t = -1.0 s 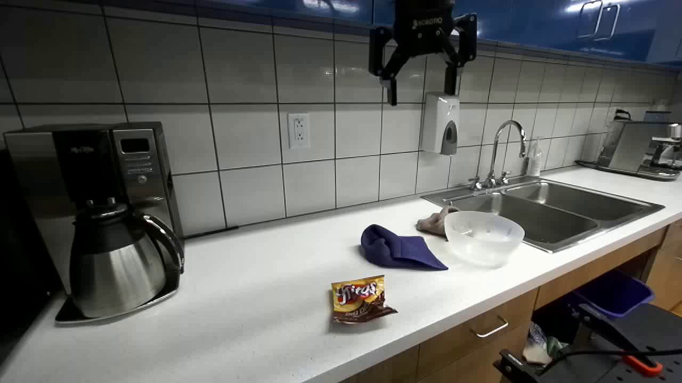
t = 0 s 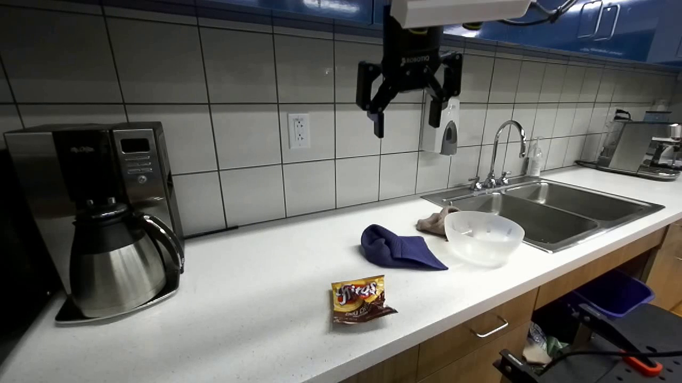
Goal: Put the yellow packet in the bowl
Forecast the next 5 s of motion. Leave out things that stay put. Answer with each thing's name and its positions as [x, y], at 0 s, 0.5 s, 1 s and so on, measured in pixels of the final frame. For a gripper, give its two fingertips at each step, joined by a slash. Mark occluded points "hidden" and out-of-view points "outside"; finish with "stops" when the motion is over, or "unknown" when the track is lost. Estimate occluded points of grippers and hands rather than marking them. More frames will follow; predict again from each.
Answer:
gripper: [430, 125]/[381, 136] [420, 163]/[374, 174] [411, 195]/[368, 207] [407, 222]/[368, 238] [405, 242]/[370, 262] [400, 255]/[367, 277] [394, 272]/[361, 296] [391, 285]/[358, 309] [389, 290]/[356, 314] [382, 295]/[360, 311] [375, 301]/[372, 302]

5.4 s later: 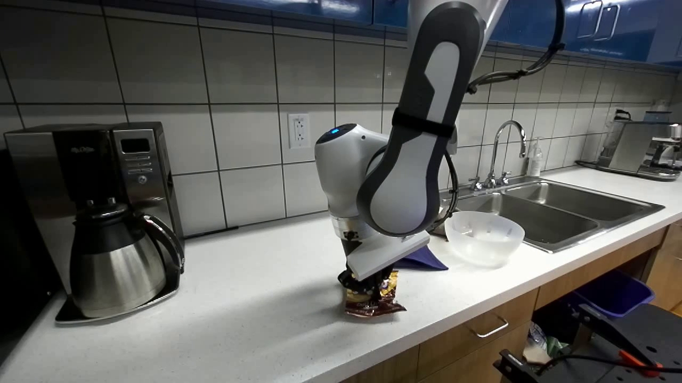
yellow Fritos chip packet: [372, 294] [362, 263] [357, 234] [390, 208] [426, 198] [464, 202] [503, 206] [507, 218] [499, 232] [487, 245] [487, 246]
gripper: [376, 298]/[375, 298] [364, 276]/[364, 276] [354, 231]/[354, 231] [385, 200]/[384, 200] [432, 192]/[431, 192] [475, 191]/[474, 191] [508, 201]/[508, 201] [511, 212]/[511, 213] [504, 225]/[501, 226] [508, 227]/[485, 235] [495, 216]/[462, 227]

